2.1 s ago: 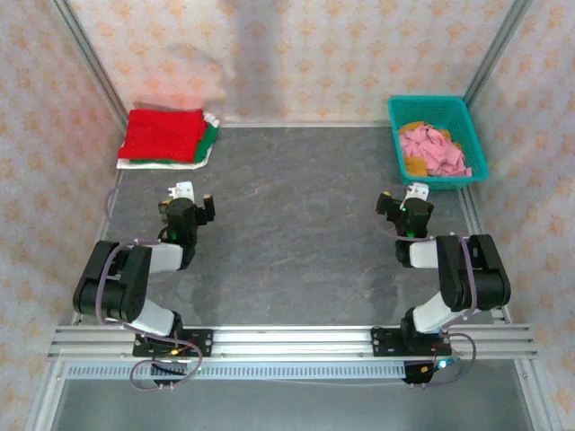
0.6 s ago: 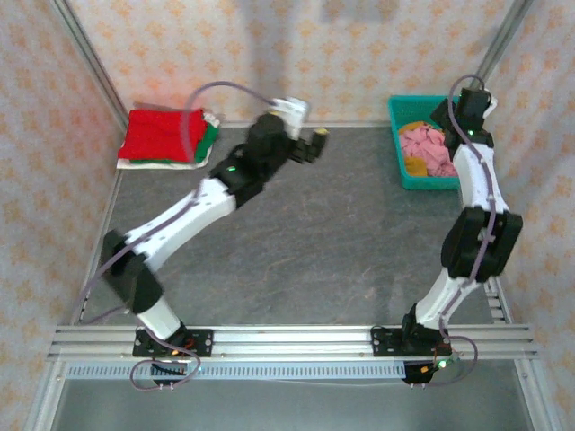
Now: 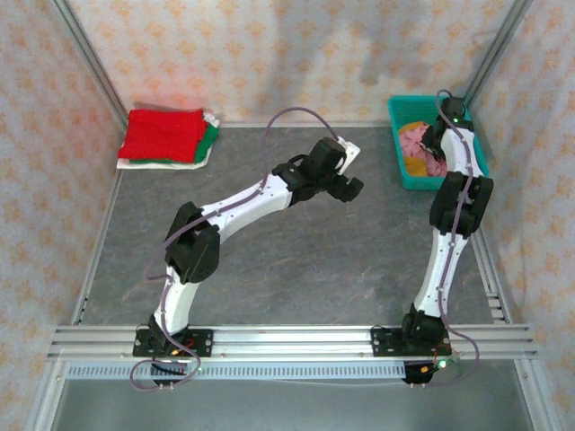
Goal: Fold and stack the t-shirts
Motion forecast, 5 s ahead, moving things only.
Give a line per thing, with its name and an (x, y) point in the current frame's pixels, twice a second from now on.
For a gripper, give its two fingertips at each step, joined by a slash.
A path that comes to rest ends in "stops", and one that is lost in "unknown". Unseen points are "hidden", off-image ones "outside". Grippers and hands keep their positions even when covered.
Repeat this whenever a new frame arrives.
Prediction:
pink t-shirt: (434, 152) (439, 133) (409, 144) (353, 181) (323, 202) (318, 202) (309, 199) (287, 195) (270, 192) stops
robot's left gripper: (331, 165)/(356, 183) (312, 147)/(341, 165) (259, 148)/(293, 163) (252, 185)/(268, 190) (277, 191)/(298, 202) (291, 174)/(291, 174) (269, 176)/(269, 176) (208, 191)/(208, 191) (200, 217)/(215, 214) (235, 237)/(252, 240) (247, 238)/(248, 239)
robot's right gripper: (428, 147)/(434, 151) (444, 106)/(445, 106) (374, 73)/(374, 73) (320, 140)/(320, 140) (316, 153)/(316, 153) (318, 159)/(318, 159) (318, 151)/(319, 151) (246, 104)/(262, 100) (301, 169)/(324, 167) (331, 206)/(349, 208) (329, 212)/(343, 216)

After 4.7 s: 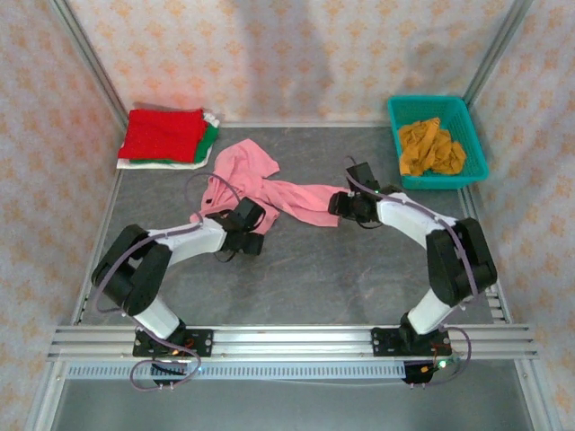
pink t-shirt: (270, 192) (269, 191) (269, 189) (251, 197) (253, 220) (261, 246) (261, 247) (261, 247) (259, 245) (249, 235) (235, 230)
robot's left gripper: (238, 240)/(255, 244) (237, 233)/(237, 233) (213, 222)/(213, 222) (156, 181)/(156, 181) (134, 163)/(134, 163) (182, 189)/(182, 189) (179, 205)/(179, 205) (175, 207)/(175, 207) (170, 206)/(170, 206) (142, 171)/(142, 171) (75, 138)/(75, 138)
robot's right gripper: (334, 207)/(350, 211) (329, 212)/(341, 215) (332, 217)/(332, 217) (354, 170)/(354, 170) (364, 167)/(364, 167) (350, 194)/(359, 201) (320, 280)/(333, 277) (316, 292)/(328, 287) (320, 264)/(320, 264) (344, 204)/(344, 204) (380, 174)/(380, 174)

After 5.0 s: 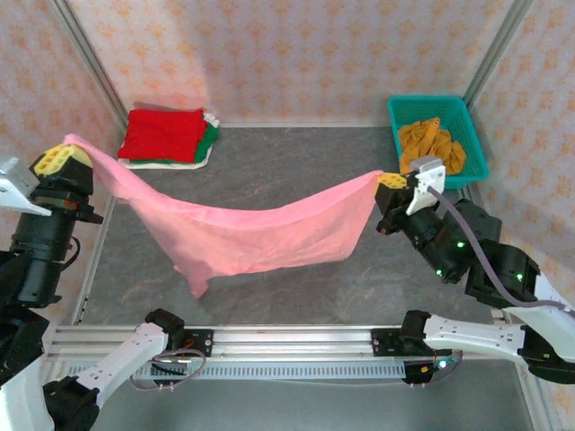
pink t-shirt: (235, 230) (263, 213) (283, 207) (288, 207) (288, 206) (288, 207) (287, 209) stops
robot's left gripper: (77, 140)/(77, 140) (111, 70)/(111, 70) (228, 91)/(231, 92) (206, 128)/(237, 133) (212, 193)/(234, 192) (203, 233)/(225, 227) (191, 241)/(215, 232) (197, 261)/(218, 251) (215, 306)/(231, 299) (220, 307)/(231, 303) (219, 299)/(219, 299)
robot's right gripper: (377, 176)/(377, 176) (422, 127)/(422, 127) (380, 126)/(382, 127) (362, 125)/(379, 132) (341, 176)/(355, 180) (332, 189)/(346, 192) (327, 191)/(342, 194) (339, 194)/(355, 197) (341, 196)/(357, 199) (342, 200)/(359, 203) (353, 204)/(371, 208)

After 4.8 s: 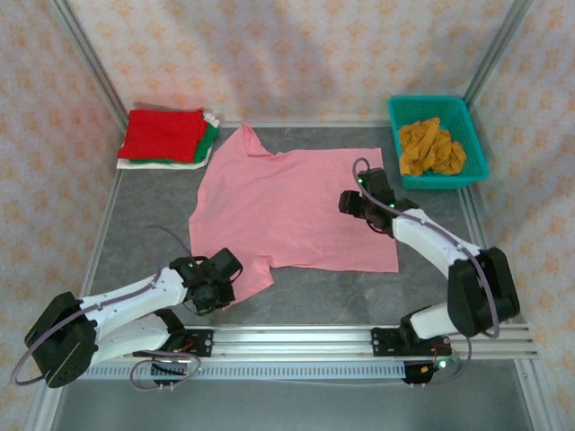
pink t-shirt: (285, 212) (285, 212) (284, 211) (284, 211) (284, 210) (286, 203) (287, 196) stops
robot's left gripper: (222, 302)/(223, 302) (213, 289)/(213, 289) (202, 285)/(202, 285) (199, 282)/(199, 282) (202, 272)/(202, 272) (197, 241)/(197, 241) (211, 209)/(211, 209) (210, 199)/(210, 199) (211, 192)/(212, 192) (202, 175)/(218, 175) (209, 216)/(221, 214)
robot's right gripper: (346, 201)/(363, 204) (379, 236)/(396, 245) (384, 260)/(397, 271) (390, 269)/(394, 273) (392, 256)/(392, 256) (394, 239)/(394, 239) (392, 226)/(392, 226) (393, 222)/(393, 222) (389, 214)/(391, 215) (378, 188)/(384, 191) (342, 213)/(348, 214)

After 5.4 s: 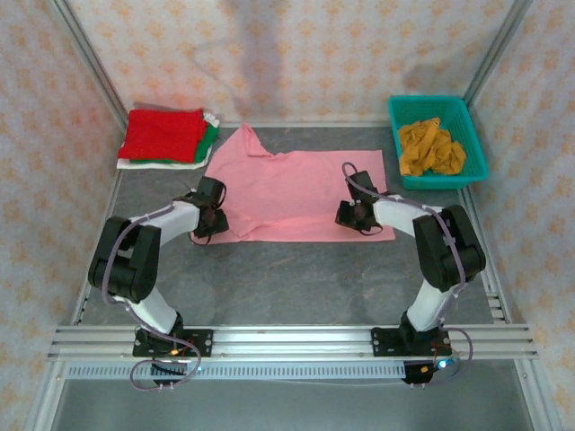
pink t-shirt: (287, 193) (279, 209) stops
robot's left gripper: (208, 229)/(220, 226) (195, 239)/(207, 235) (204, 237)/(216, 232) (210, 237)/(218, 234) (212, 235)/(217, 233) (213, 234)/(214, 234) (212, 228)/(212, 228) (229, 205)/(229, 205) (227, 195)/(242, 193) (185, 232)/(200, 225) (173, 248)/(186, 238)
robot's right gripper: (341, 220)/(348, 222) (330, 238)/(337, 241) (331, 232)/(338, 235) (331, 235)/(338, 238) (331, 235)/(338, 238) (330, 234)/(337, 237) (330, 234)/(337, 237) (330, 234)/(337, 237) (330, 234)/(338, 237) (349, 225)/(357, 229) (356, 235)/(365, 240)

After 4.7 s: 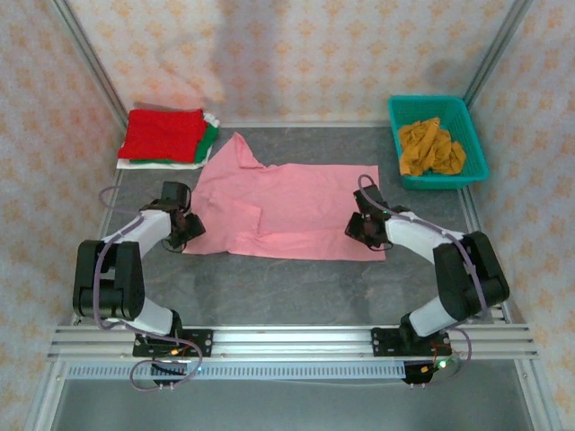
pink t-shirt: (280, 208) (282, 209) (283, 210) (284, 213) (285, 218) (287, 224) stops
robot's left gripper: (183, 238)/(197, 231) (170, 246)/(183, 237) (200, 234)/(200, 234) (190, 245)/(190, 245) (192, 255)/(192, 255) (190, 272)/(190, 272) (202, 175)/(223, 168) (234, 152)/(256, 148) (240, 159)/(256, 157) (247, 156)/(247, 156) (242, 156)/(242, 156)
robot's right gripper: (352, 231)/(361, 235) (360, 238)/(368, 243) (354, 233)/(362, 238) (358, 234)/(366, 239) (360, 237)/(369, 242) (362, 245)/(372, 251) (351, 203)/(362, 208) (348, 195)/(360, 199) stops

